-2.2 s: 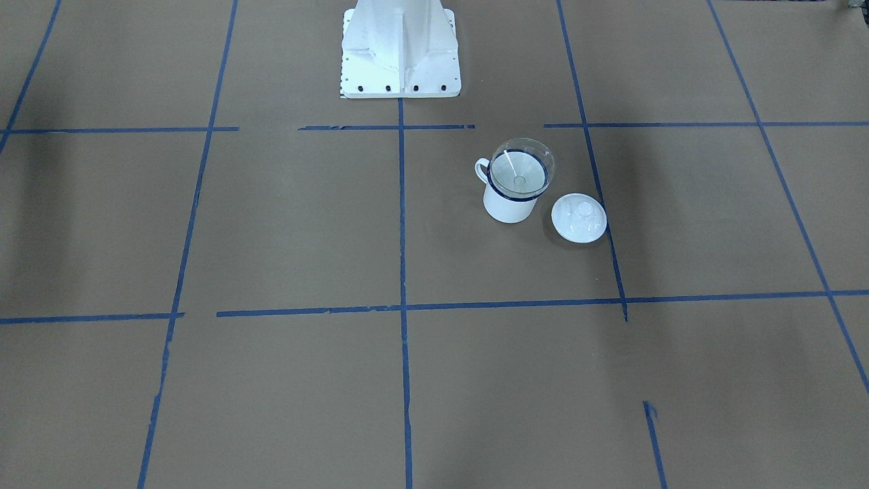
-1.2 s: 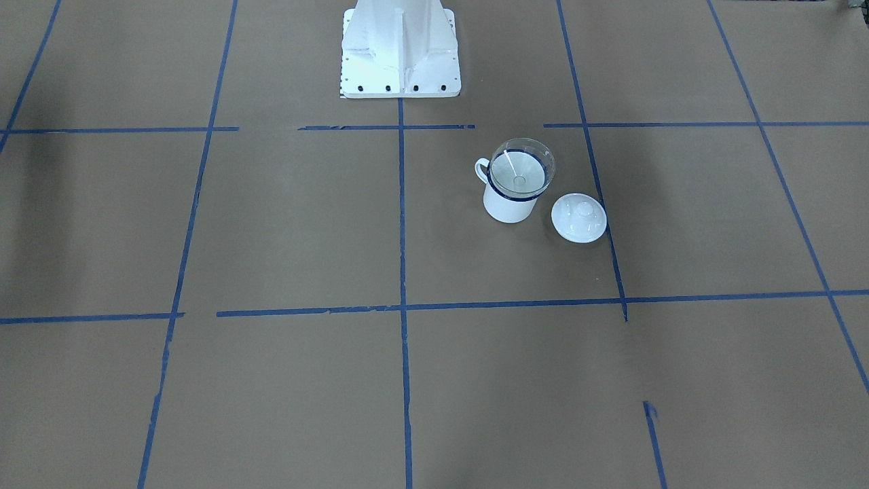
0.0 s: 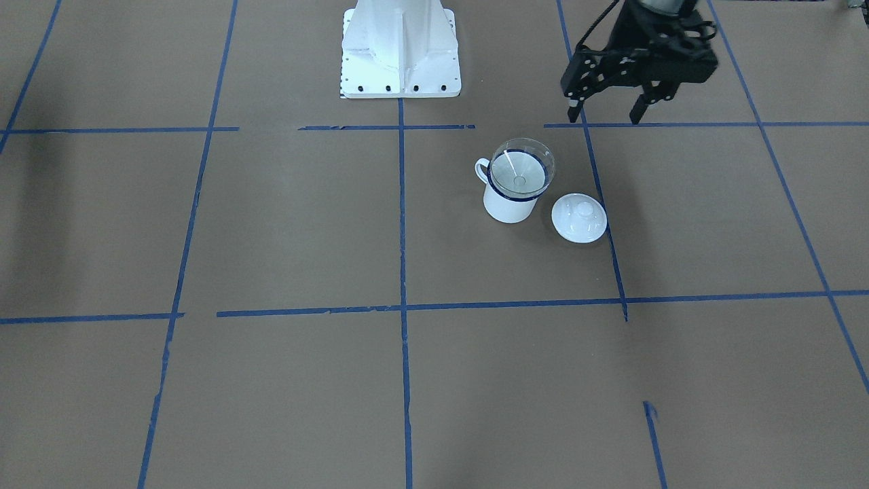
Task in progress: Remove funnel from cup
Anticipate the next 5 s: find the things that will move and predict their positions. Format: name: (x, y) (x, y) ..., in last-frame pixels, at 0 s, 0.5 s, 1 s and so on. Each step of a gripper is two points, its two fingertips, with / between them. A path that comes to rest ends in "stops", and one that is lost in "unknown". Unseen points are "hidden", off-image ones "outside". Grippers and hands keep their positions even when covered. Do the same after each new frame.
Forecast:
clear funnel: (521, 168) (521, 168) (521, 168) (521, 168) (553, 167) (593, 166) (633, 165) (622, 217) (604, 278) (590, 327) (593, 335)
robot's left gripper: (631, 123)/(574, 121) (550, 152)/(498, 153) (526, 177)/(477, 178) (517, 183)/(482, 184) (498, 177)/(495, 177) (529, 150)/(527, 150) (601, 155)/(598, 156) (646, 236)/(645, 237) (625, 309)/(626, 310) (591, 323)/(592, 323) (594, 335)/(595, 336)

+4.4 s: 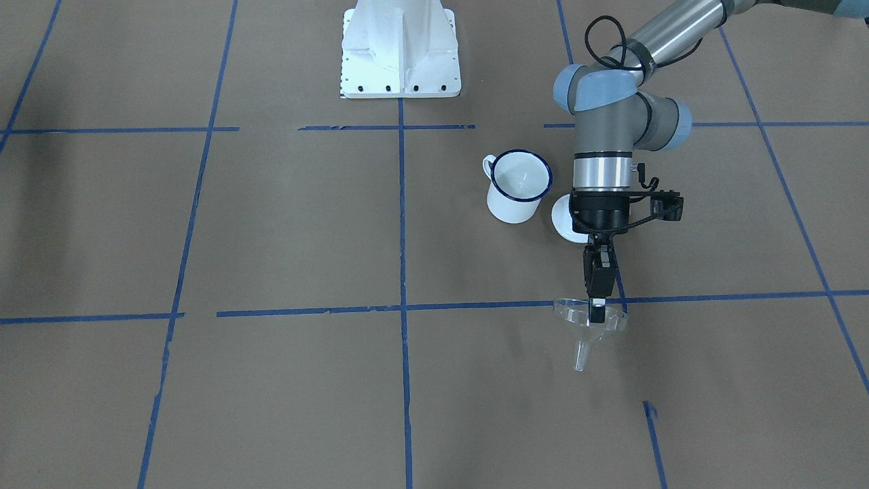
clear funnel: (589, 325) (592, 333) (595, 342) stops
robot's left gripper: (597, 322)/(597, 322) (590, 331)/(591, 332) (603, 342)/(603, 343) (603, 333)/(604, 347) (590, 295)/(575, 315) (600, 237)/(566, 253) (621, 204)/(580, 210) (617, 208)/(576, 216) (604, 205)/(566, 211) (598, 206)/(565, 212) (598, 209)/(566, 214)

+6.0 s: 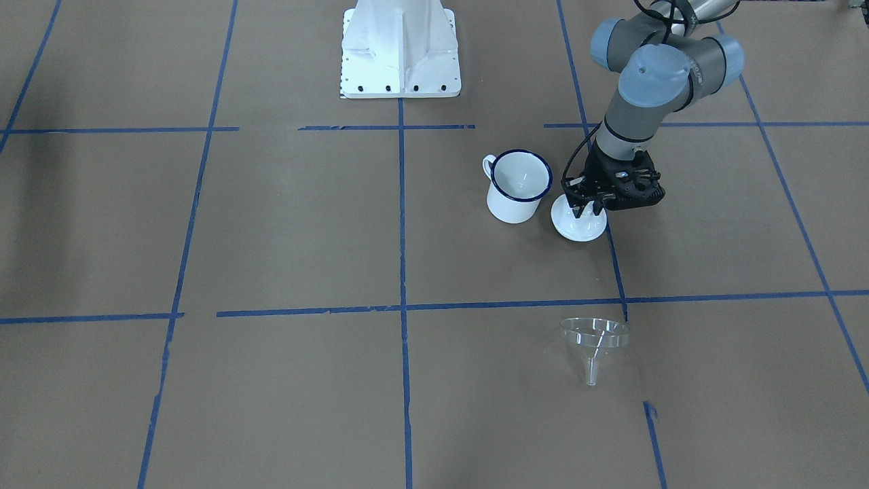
white round lid: (578, 217) (582, 205) (587, 193) (546, 174) (524, 167) stops
robot's left gripper: (595, 213)/(579, 215) (625, 212)/(607, 215) (622, 190)/(602, 194) (561, 168)/(542, 173) (535, 159)/(518, 164) (538, 160)/(520, 166) (539, 161)/(522, 167) (541, 162)/(524, 167) (541, 161)/(523, 167) (554, 152)/(508, 166) (597, 165)/(545, 174)

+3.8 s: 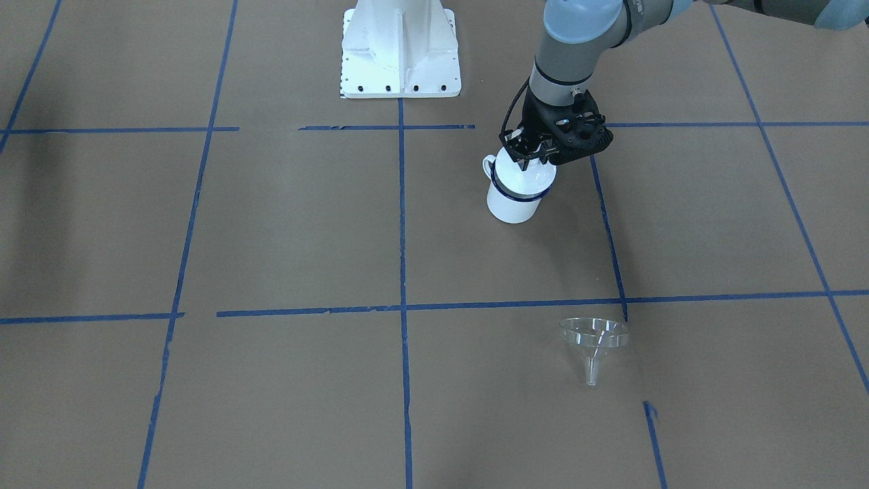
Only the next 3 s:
robot's left gripper: (541, 162)/(524, 167) (550, 155)/(512, 167) (567, 152)/(519, 165) (667, 202)/(609, 207) (866, 233)/(798, 234) outside outside

